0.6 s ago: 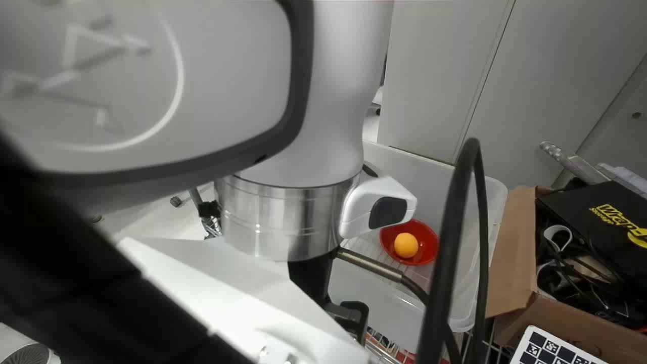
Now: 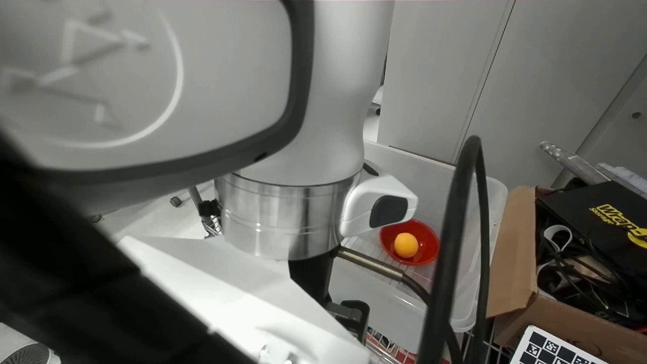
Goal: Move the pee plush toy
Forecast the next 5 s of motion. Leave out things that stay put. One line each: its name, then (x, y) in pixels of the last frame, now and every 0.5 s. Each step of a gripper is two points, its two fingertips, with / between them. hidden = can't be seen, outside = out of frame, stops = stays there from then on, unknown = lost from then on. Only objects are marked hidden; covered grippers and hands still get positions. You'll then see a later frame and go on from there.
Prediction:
gripper: outside/(243, 341) (333, 332)/(260, 303) (354, 228)/(297, 213) (362, 199)/(318, 189) (377, 227)/(338, 215) (376, 254)/(341, 241) (380, 281)/(344, 267) (382, 292)/(346, 278) (377, 295)/(344, 281) (361, 291)/(339, 281) (351, 293)/(346, 290)

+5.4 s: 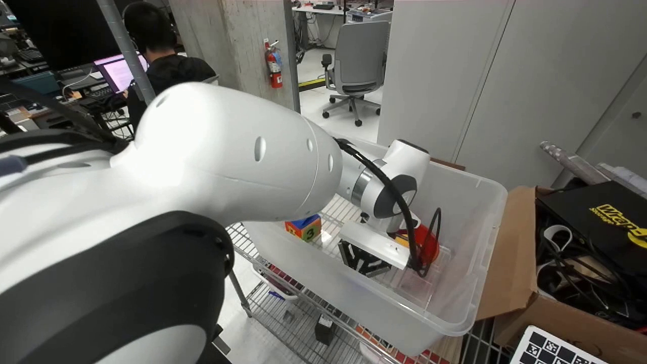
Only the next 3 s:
green pear plush toy: hidden (349, 240) (370, 259) (392, 279) (408, 287) (410, 290) (405, 292)
gripper: (355, 283)/(352, 281) (354, 237)/(351, 236) (360, 235)/(357, 235) (395, 270)/(391, 269) (412, 280)/(408, 279) (424, 279)/(403, 274) (431, 280)/(393, 269)

